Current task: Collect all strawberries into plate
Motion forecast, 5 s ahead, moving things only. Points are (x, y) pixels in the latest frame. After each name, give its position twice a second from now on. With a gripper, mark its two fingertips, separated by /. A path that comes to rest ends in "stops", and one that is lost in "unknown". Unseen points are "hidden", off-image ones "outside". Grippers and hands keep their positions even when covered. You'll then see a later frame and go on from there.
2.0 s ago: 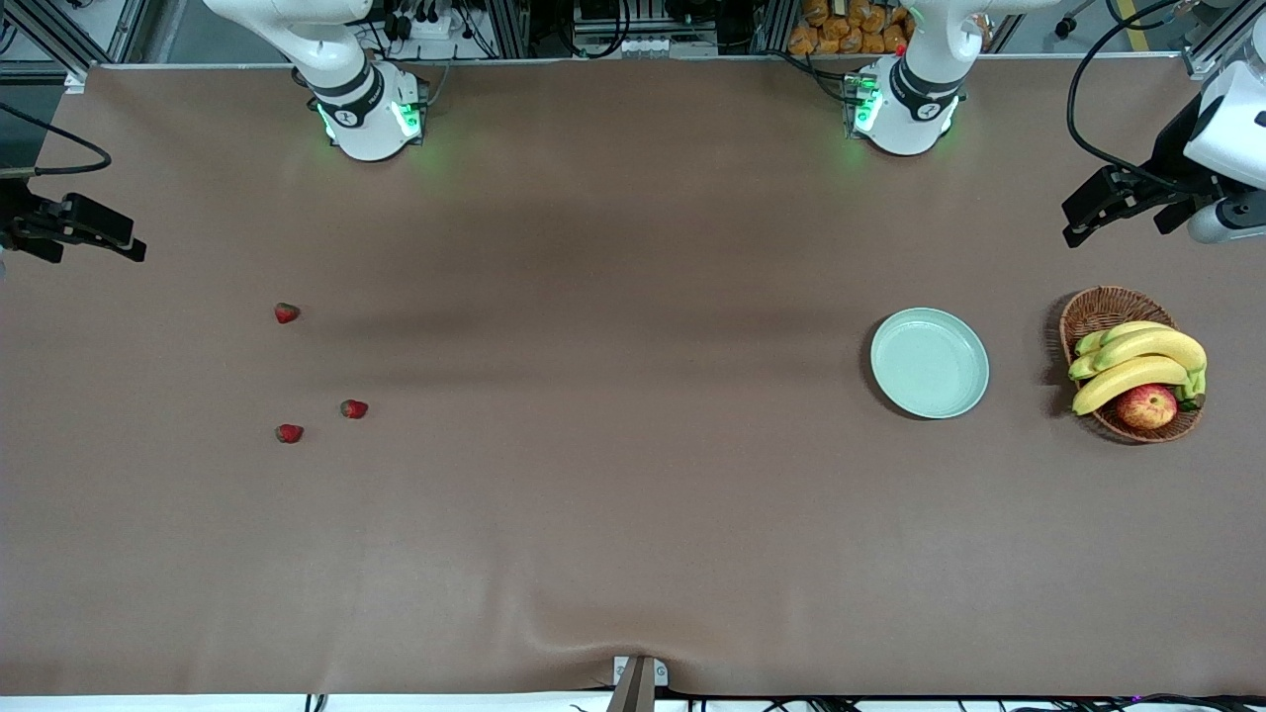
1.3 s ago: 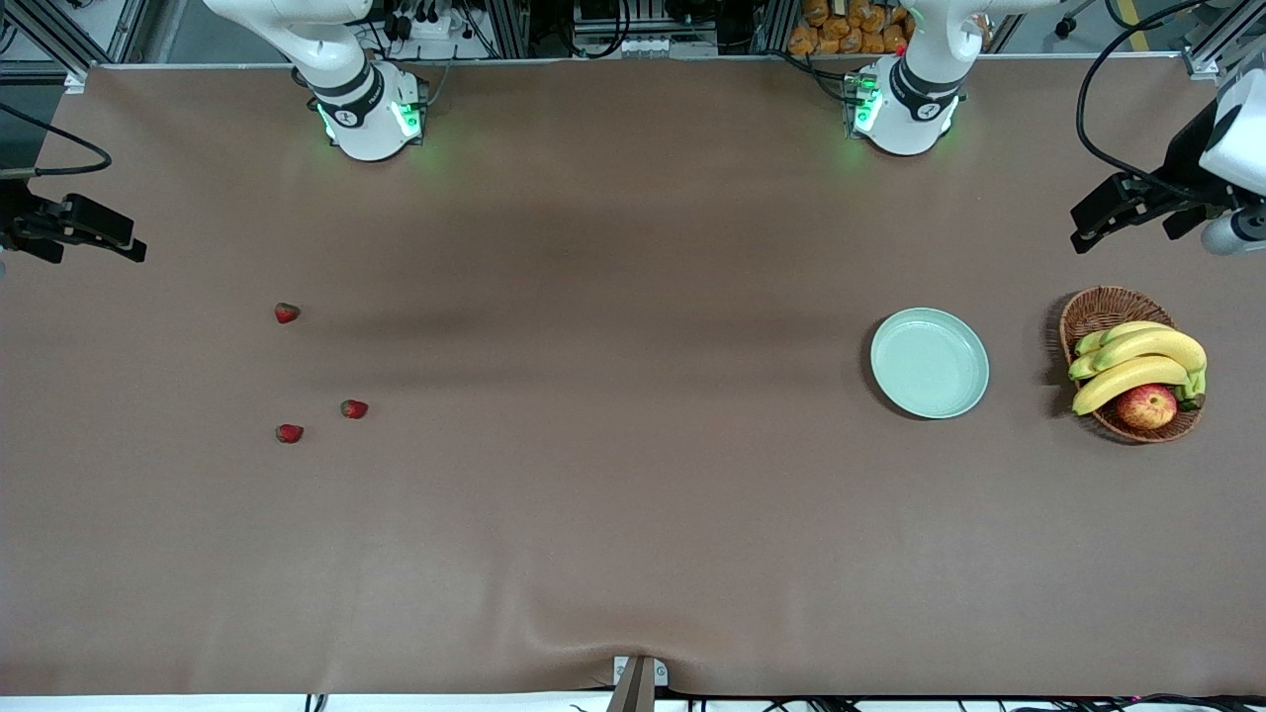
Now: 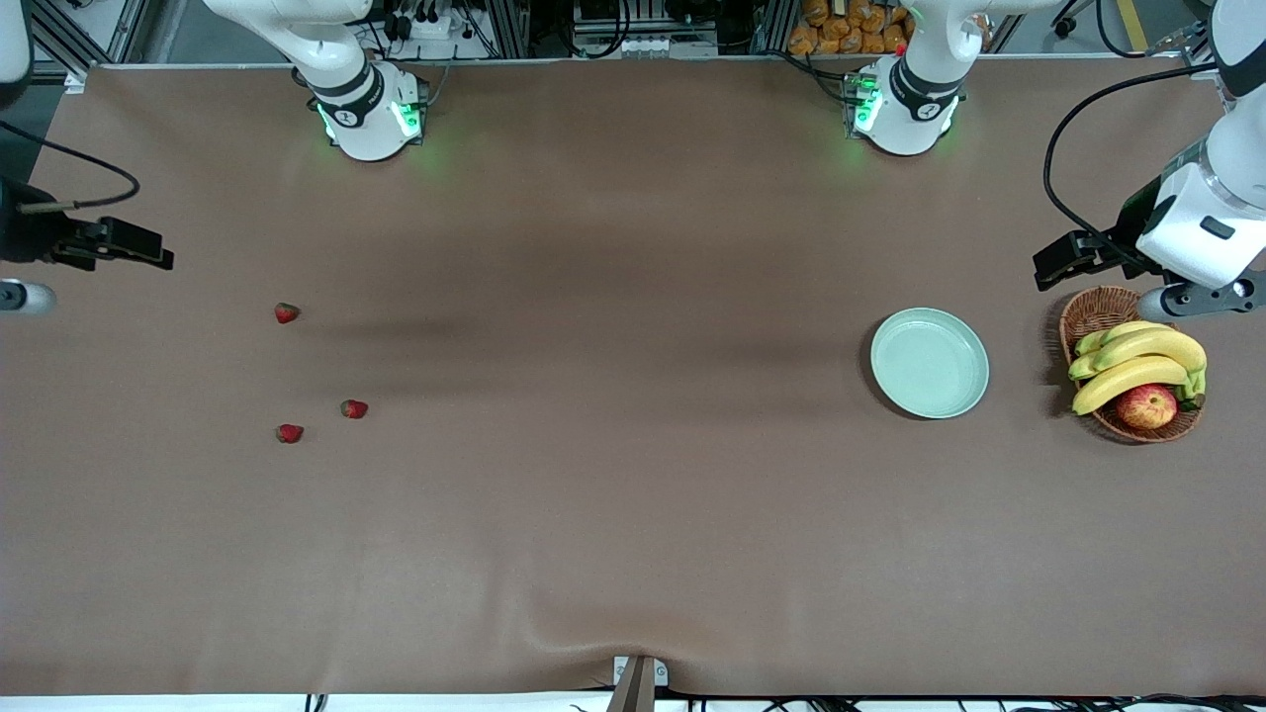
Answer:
red strawberry: (287, 312) (287, 312) (287, 312) (287, 312) (287, 312) (287, 312) hidden hidden (287, 314) (287, 330) (334, 373)
robot's left gripper: (1042, 285)/(1122, 273) (1041, 284)/(1121, 272) (1040, 284)/(1121, 272) (1040, 284)/(1121, 272) (1043, 286)/(1122, 274) (1041, 290)/(1120, 278) (1042, 293)/(1120, 281) (1040, 293)/(1119, 281) (1021, 303)/(1098, 292) (1003, 306)/(1079, 296) (1002, 306)/(1079, 296)
robot's right gripper: (100, 264)/(170, 262) (109, 272)/(174, 276) (145, 284)/(203, 288) (189, 290)/(241, 294) (221, 287)/(267, 294) (242, 295)/(286, 302) (258, 311)/(301, 311) (264, 308)/(303, 308) (280, 307)/(294, 308) (278, 327)/(294, 324) (310, 372)/(328, 366)

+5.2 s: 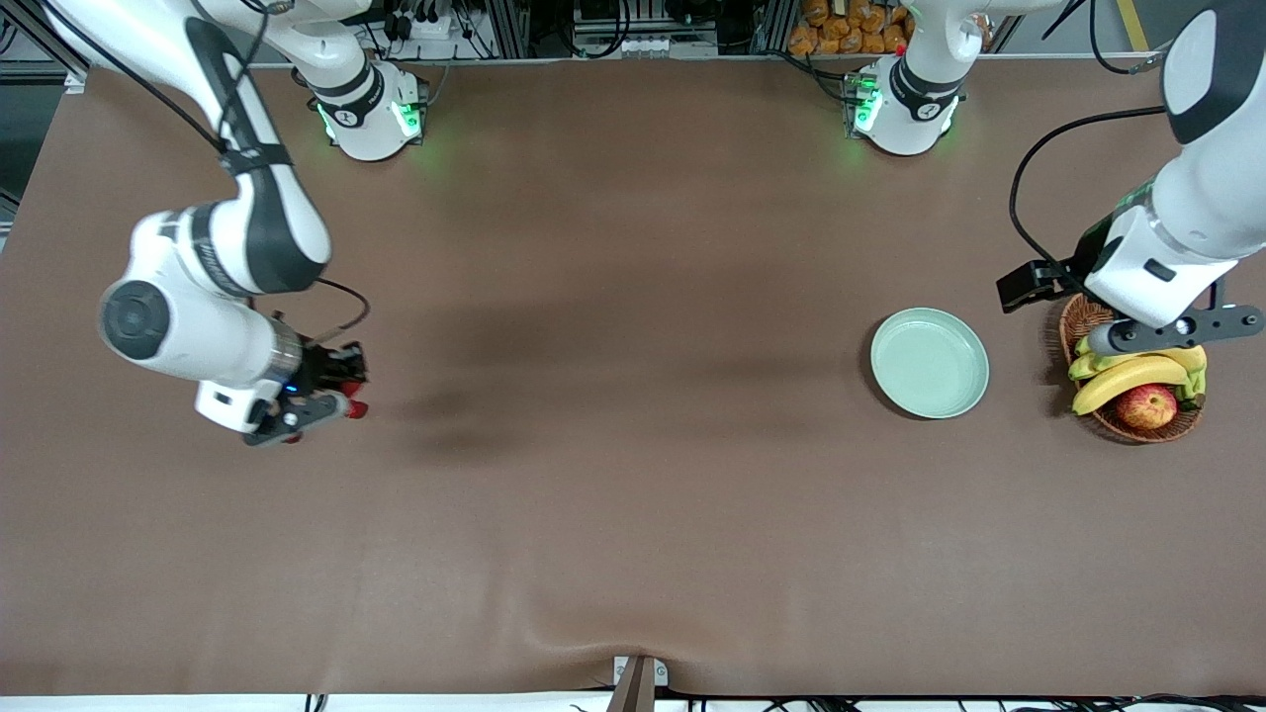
red strawberry: (350, 388) hidden hidden (625, 429) (625, 429) (625, 429) hidden hidden hidden hidden (619, 431)
robot's left gripper: (1008, 307)/(1085, 296) (993, 305)/(1073, 297) (863, 341)/(934, 325) (769, 381)/(827, 356) (707, 404)/(762, 386) (621, 424)/(676, 424) (603, 427)/(652, 433) (607, 431)/(652, 436) (607, 430)/(645, 435) (610, 430)/(635, 434) (613, 437)/(632, 439)
robot's right gripper: (344, 385)/(362, 377) (465, 437)/(482, 427) (583, 441)/(599, 434) (616, 429)/(636, 420) (567, 445)/(619, 428) (408, 434)/(467, 423) (301, 429)/(357, 415) (320, 418)/(371, 395) (326, 432)/(367, 398) stops

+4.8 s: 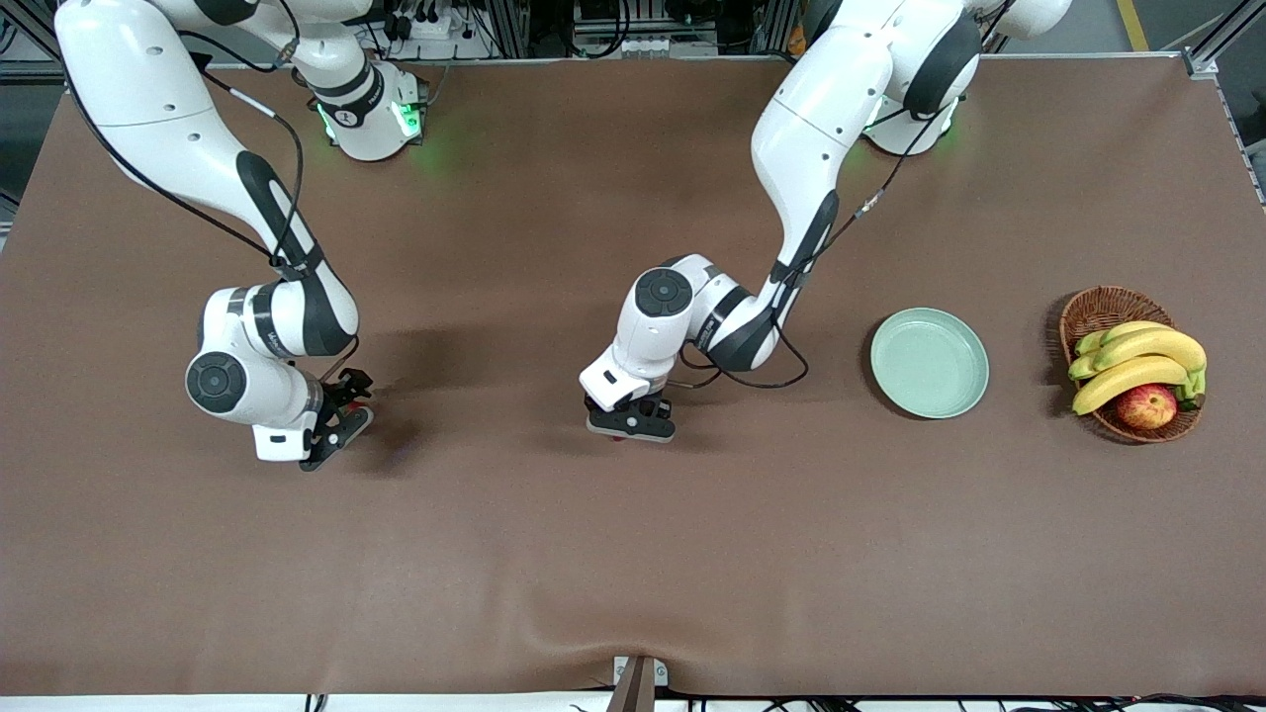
red strawberry: (619, 431) hidden hidden hidden hidden (952, 335) hidden (953, 336) stops
red strawberry: (354, 409) hidden hidden (461, 419) hidden hidden hidden (635, 396) (635, 396) (635, 396) hidden
robot's left gripper: (609, 430)/(627, 432) (669, 447)/(691, 447) (800, 401)/(821, 399) (899, 374)/(918, 371) (929, 361)/(958, 357) (1000, 354)/(1067, 345) (925, 341)/(995, 339) (797, 358)/(859, 347) (694, 380)/(747, 366) (634, 402)/(679, 376) (620, 411)/(657, 383)
robot's right gripper: (325, 429)/(363, 394) (336, 422)/(357, 402) (346, 423)/(359, 410) (416, 434)/(428, 418) (516, 435)/(527, 419) (612, 410)/(625, 397) (631, 400)/(648, 386) (593, 429)/(637, 398) (477, 434)/(529, 409) (345, 451)/(398, 424) (253, 455)/(306, 427)

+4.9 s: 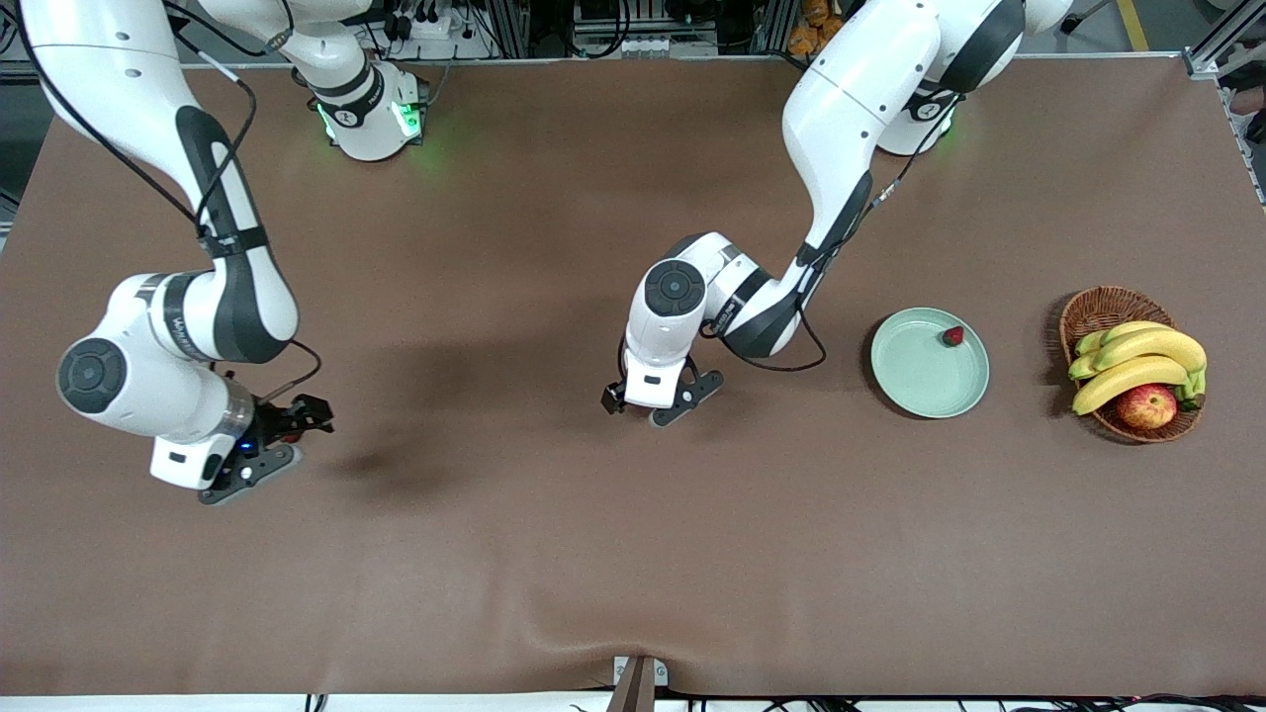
red strawberry: (289, 433) (289, 433) (289, 433) hidden hidden hidden hidden hidden hidden hidden (659, 342)
robot's left gripper: (619, 408)/(658, 380) (616, 411)/(649, 385) (623, 402)/(637, 391) (617, 413)/(632, 402) (645, 404)/(663, 395) (708, 417)/(727, 410) (735, 428)/(755, 422) (777, 449)/(798, 444) (839, 440)/(860, 437) (928, 384)/(949, 382) (920, 375)/(939, 372)
robot's right gripper: (274, 456)/(327, 428) (230, 448)/(281, 418) (256, 452)/(298, 417) (267, 453)/(305, 416) (272, 448)/(308, 412) (283, 437)/(299, 422) (299, 446)/(312, 431) (454, 440)/(466, 423) (580, 391)/(594, 378) (639, 355)/(655, 346) (629, 362)/(670, 342)

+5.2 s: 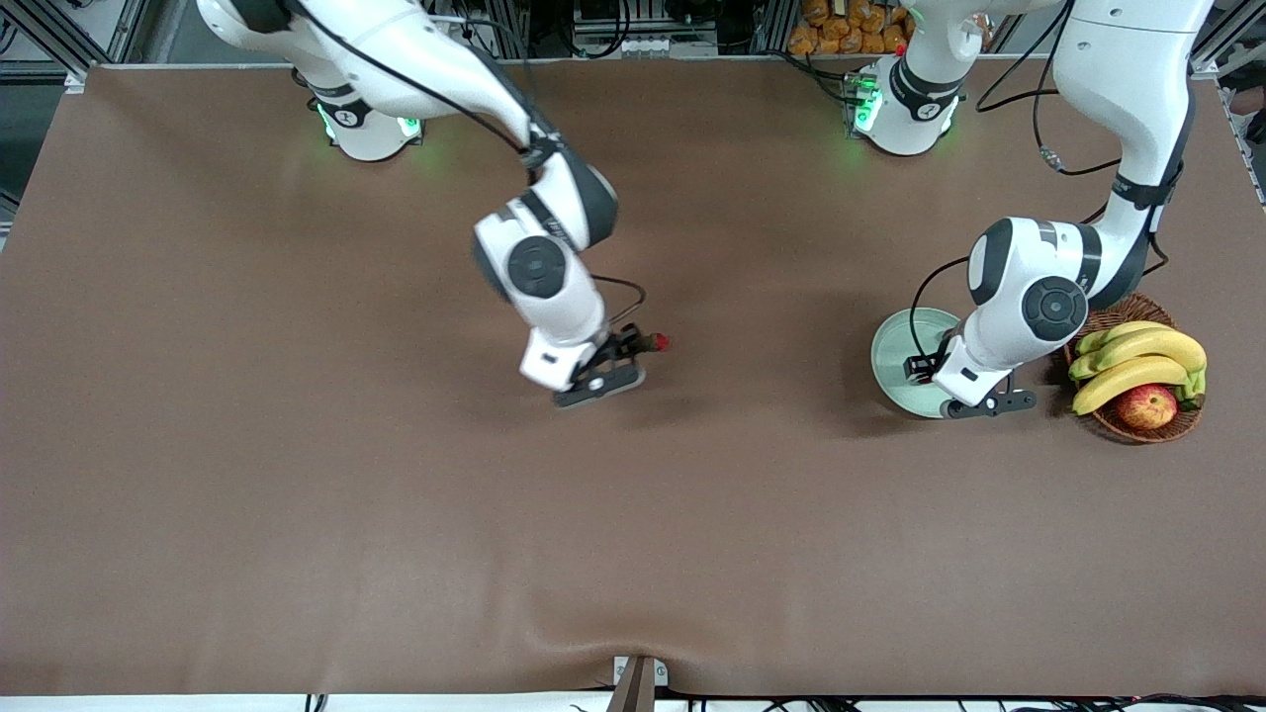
robot's left gripper: (915, 376)/(946, 371) (862, 374)/(913, 357) (709, 357)/(758, 335) (649, 374)/(697, 354) (625, 362)/(673, 345) (647, 368)/(678, 335) (651, 352)/(671, 313) (661, 348)/(669, 331) (690, 364)/(700, 349) (788, 378)/(802, 364) (903, 369)/(920, 358)
robot's right gripper: (583, 378)/(634, 360) (407, 391)/(468, 379) (206, 345)/(269, 334) (105, 273)/(175, 269) (71, 227)/(146, 229) (63, 216)/(139, 219) (53, 215)/(132, 215) (25, 220)/(107, 220) stops

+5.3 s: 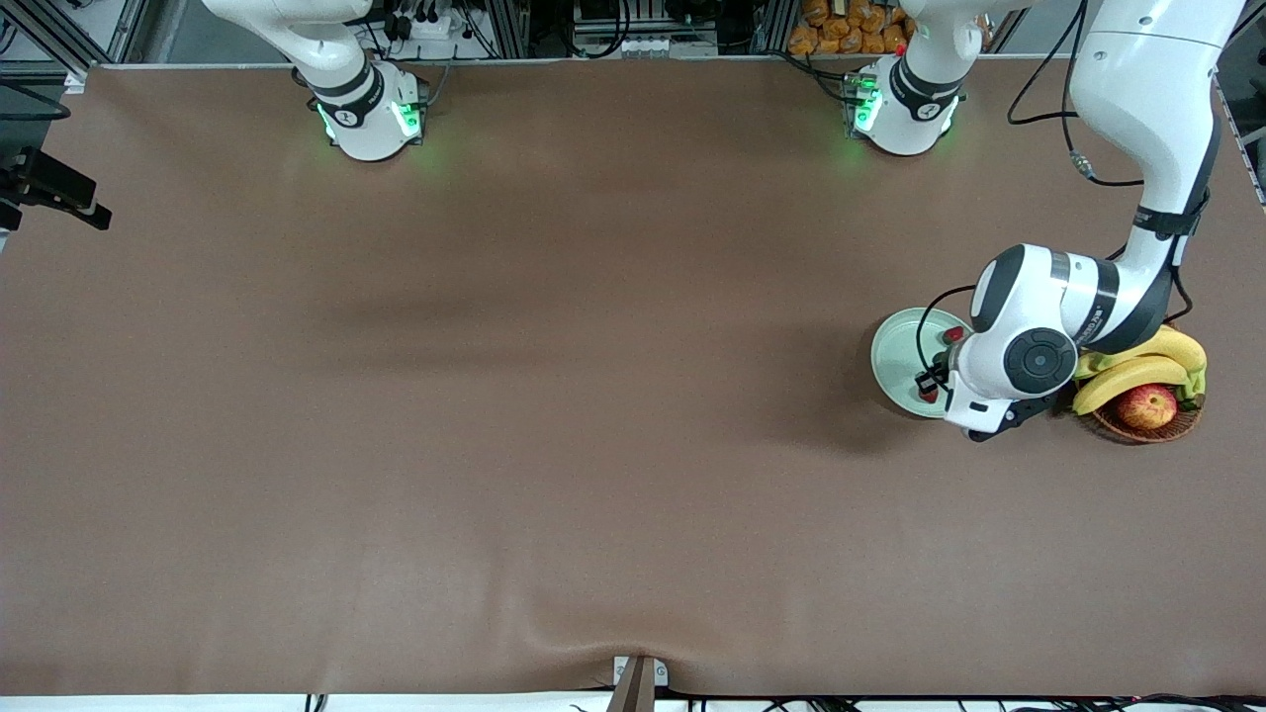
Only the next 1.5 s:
robot's left gripper: (935, 371)/(952, 361) (927, 367)/(971, 353) (971, 276)/(1046, 258) (989, 264)/(1069, 249)

